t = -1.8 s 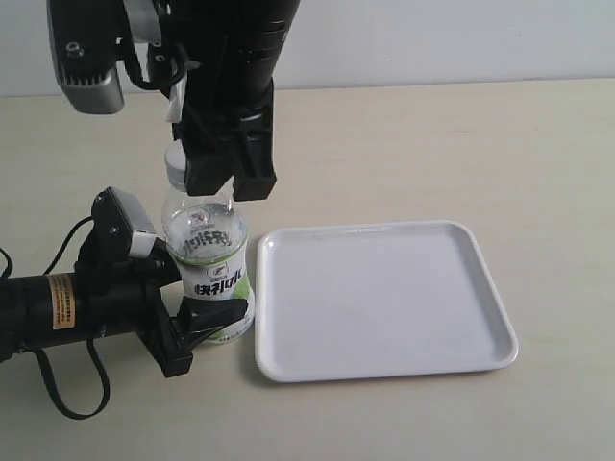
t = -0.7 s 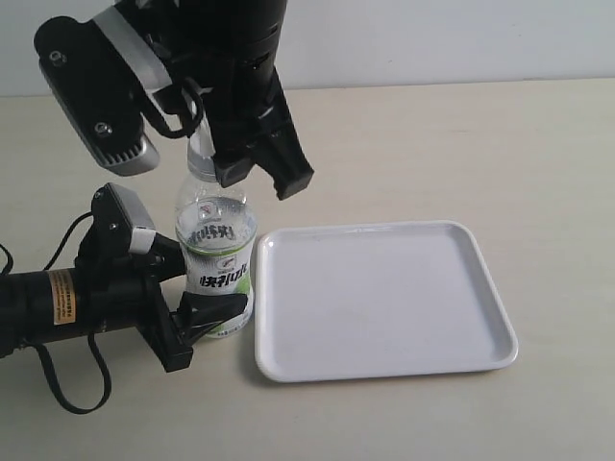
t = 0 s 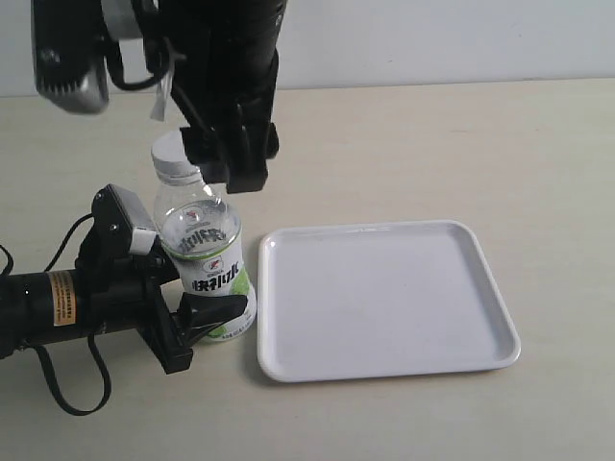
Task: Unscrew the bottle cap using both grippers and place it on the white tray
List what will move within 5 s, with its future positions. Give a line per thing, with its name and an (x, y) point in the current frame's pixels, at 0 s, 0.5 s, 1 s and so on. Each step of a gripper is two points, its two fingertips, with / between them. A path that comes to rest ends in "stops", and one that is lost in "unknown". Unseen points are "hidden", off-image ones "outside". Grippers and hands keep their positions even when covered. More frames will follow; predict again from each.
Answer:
white bottle cap: (177, 152) (178, 152) (179, 153) (180, 153) (182, 155) (183, 156) hidden (253, 56) hidden hidden (381, 297)
robot's right gripper: (217, 175)/(205, 96) (126, 112)/(210, 70) (126, 144)/(211, 108) (146, 156)/(207, 130) (149, 166)/(191, 132) (175, 182)/(179, 131) (168, 152)/(178, 98) (323, 77)/(357, 36) (372, 300)/(405, 274) (355, 294)/(389, 277) (351, 303)/(395, 282)

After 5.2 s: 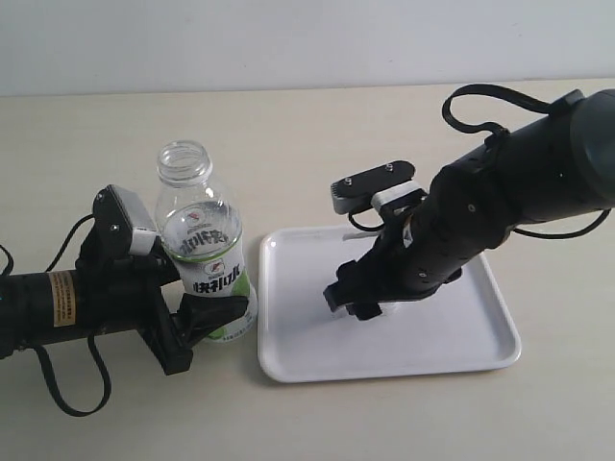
clear plastic bottle with lime label: (205, 244) (204, 244) (204, 242) (205, 244) (205, 243) (203, 241) (197, 235) stops
robot's left gripper: (226, 260)/(250, 304) (226, 260)/(250, 303) (224, 258)/(252, 304) (218, 262)/(250, 315) (217, 265)/(247, 321) (208, 268)/(237, 327) (183, 262)/(213, 322) (165, 265)/(199, 322) (139, 239)/(178, 295) (62, 205)/(120, 233) (90, 218)/(92, 219)
robot's right gripper: (346, 306)/(402, 283) (376, 226)/(429, 211) (566, 131)/outside outside stops

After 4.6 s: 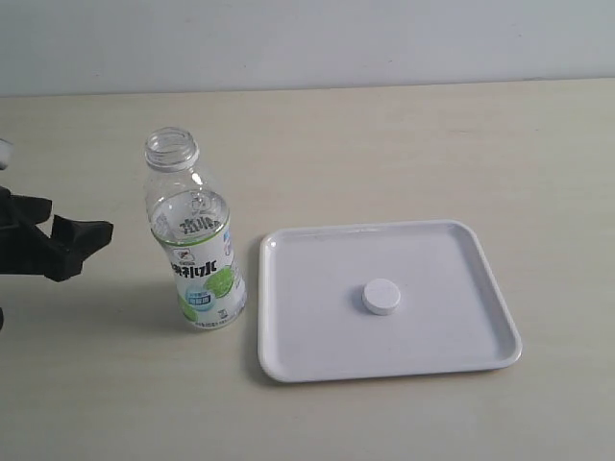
robot's left gripper: (60, 204)/(115, 228) (91, 218)/(93, 219) (60, 189)/(62, 189) (3, 208)/(5, 208) outside stops
robot's right gripper: outside outside outside (601, 216)/(602, 216) (562, 237)/(563, 236) (562, 237)/(563, 236) outside outside outside outside outside

